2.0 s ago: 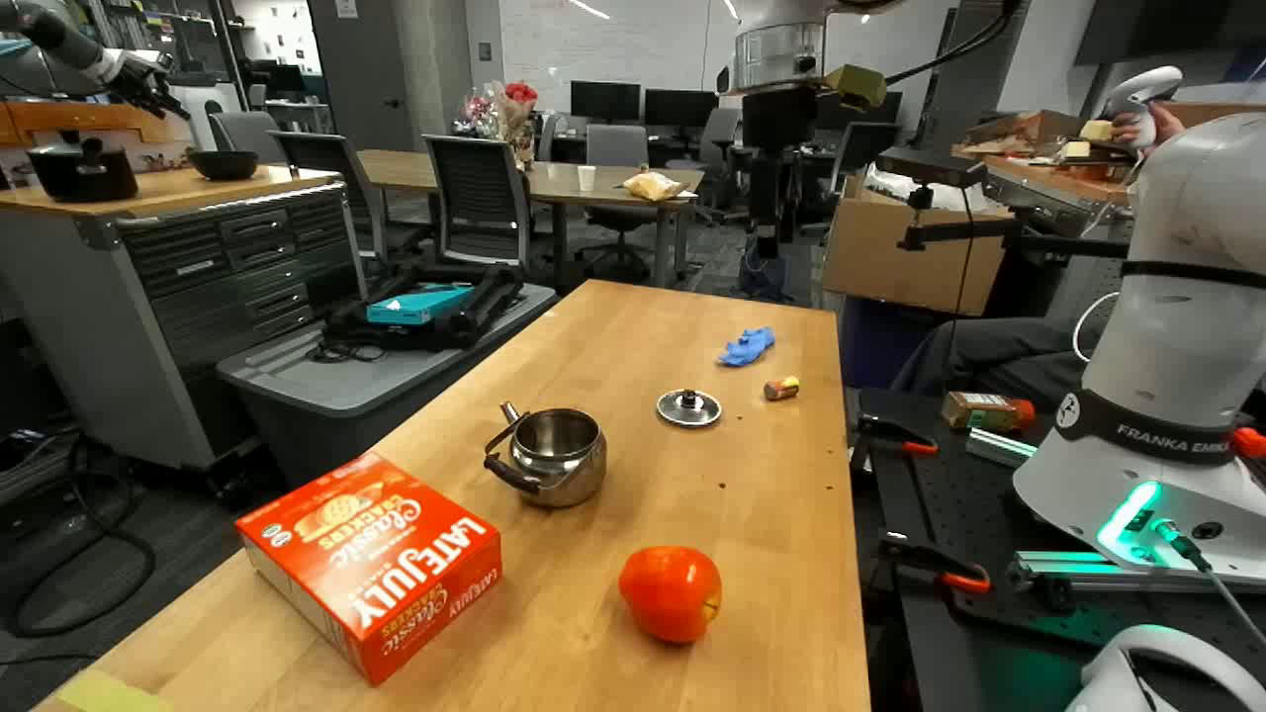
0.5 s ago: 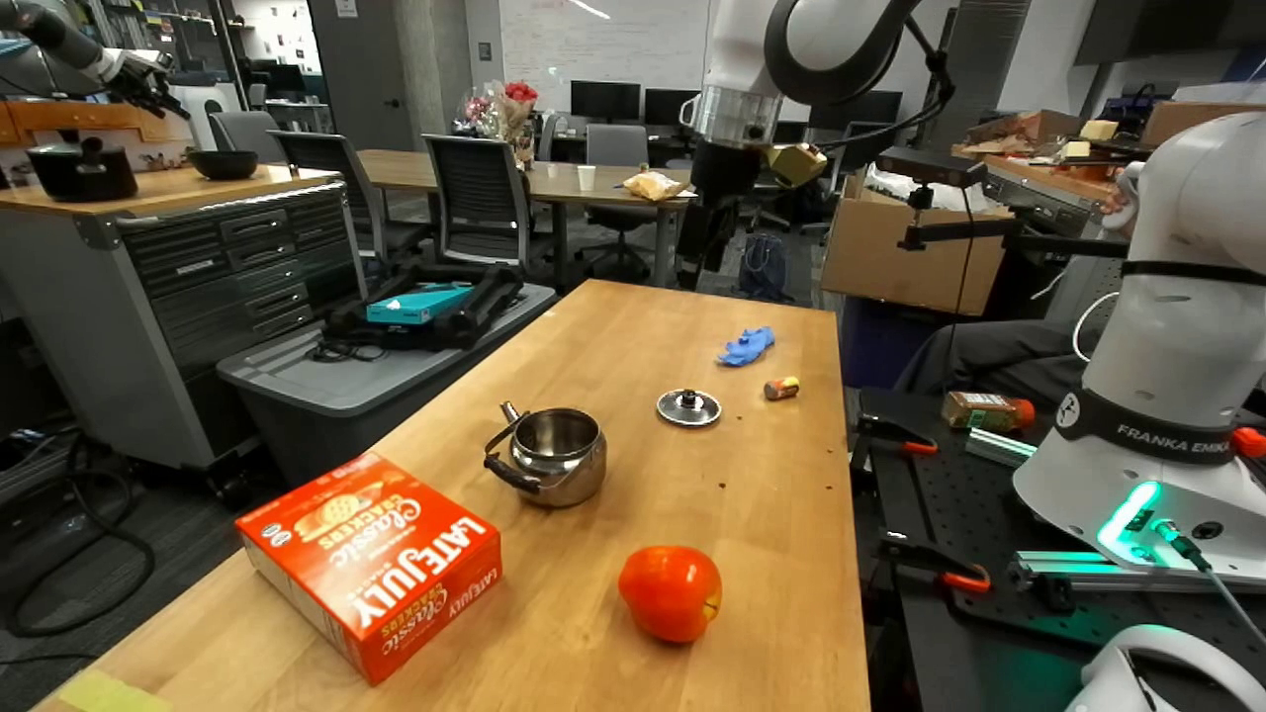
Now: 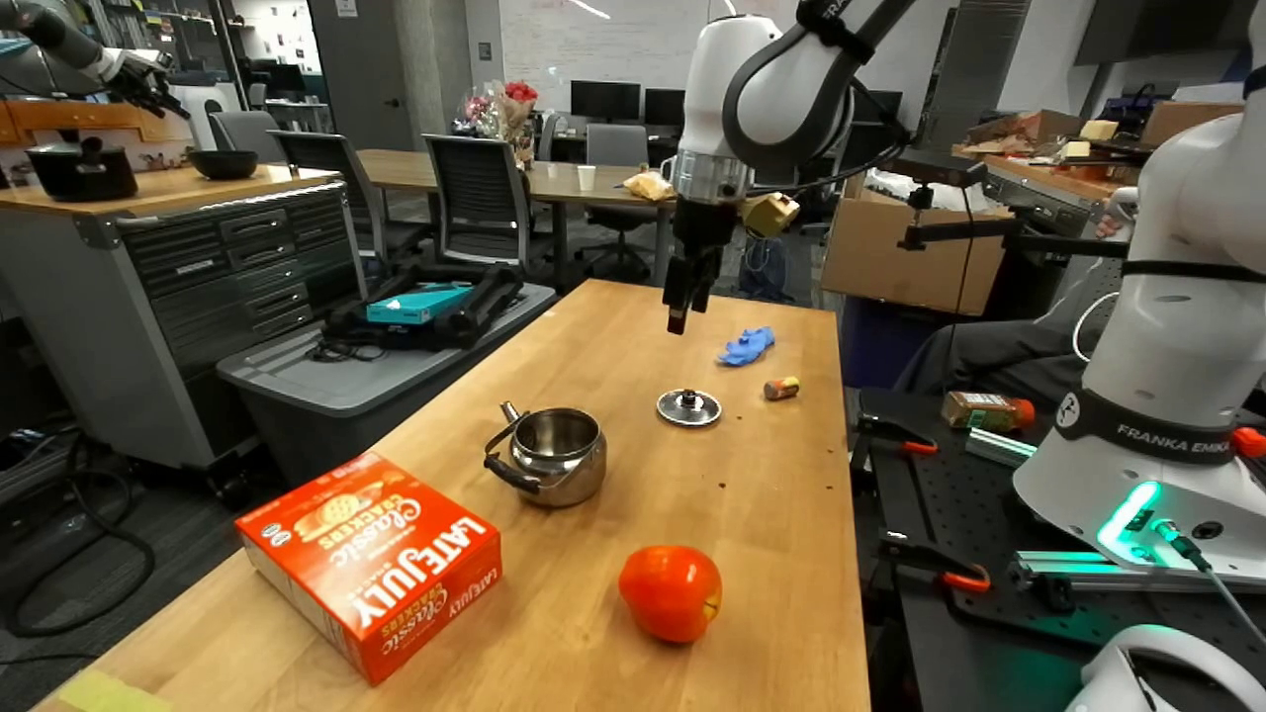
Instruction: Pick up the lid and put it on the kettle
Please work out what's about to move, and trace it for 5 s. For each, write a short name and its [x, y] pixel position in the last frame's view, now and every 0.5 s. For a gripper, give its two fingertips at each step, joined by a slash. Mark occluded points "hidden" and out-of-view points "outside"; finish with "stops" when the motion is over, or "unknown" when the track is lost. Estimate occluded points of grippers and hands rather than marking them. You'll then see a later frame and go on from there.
round silver lid: [688, 407] [688, 407] [688, 407] [688, 407] [688, 407] [692, 407] [689, 393] [677, 374] [659, 361] [628, 352] [599, 350]
gripper: [697, 311]/[677, 332] [684, 330]/[667, 352] [690, 361]/[675, 386] [698, 383]/[689, 407] [694, 397]/[691, 405] [697, 398]/[694, 406] [697, 383]/[695, 392] [684, 362]/[681, 370] [670, 350]/[667, 359] [639, 339]/[635, 348] [611, 337]/[606, 347]

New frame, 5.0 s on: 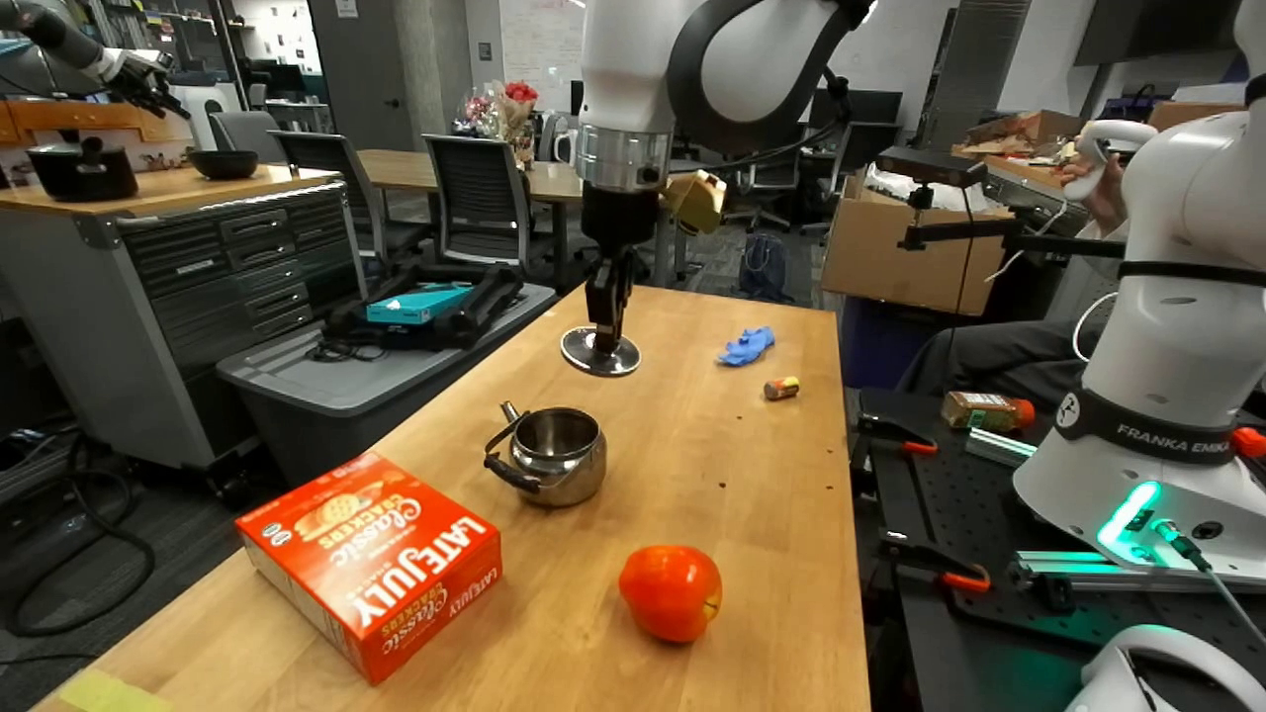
round silver lid: [599, 350] [583, 365] [576, 382] [574, 382] [576, 384] [568, 393] [561, 402] [560, 411] [563, 421] [567, 430] [568, 433]
gripper: [611, 337]/[606, 347] [593, 350]/[588, 362] [584, 365]/[580, 379] [584, 366]/[580, 379] [585, 367]/[581, 381] [585, 372]/[581, 385] [573, 381]/[570, 395] [561, 396]/[559, 410] [568, 419]/[569, 434] [572, 417]/[574, 431] [575, 410]/[578, 424]

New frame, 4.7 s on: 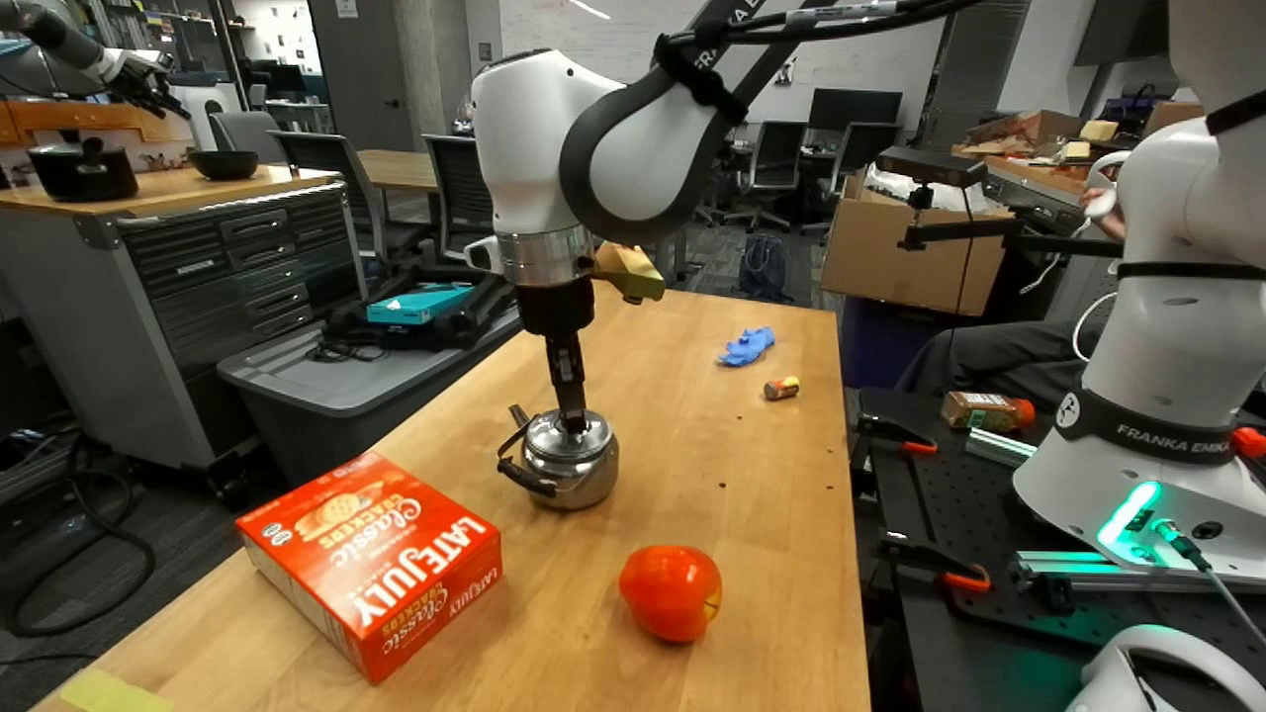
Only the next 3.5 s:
gripper: [574, 415]/[576, 428] [575, 405]/[580, 427] [575, 401]/[582, 429] [575, 401]/[582, 429] [562, 398]/[564, 439] stops

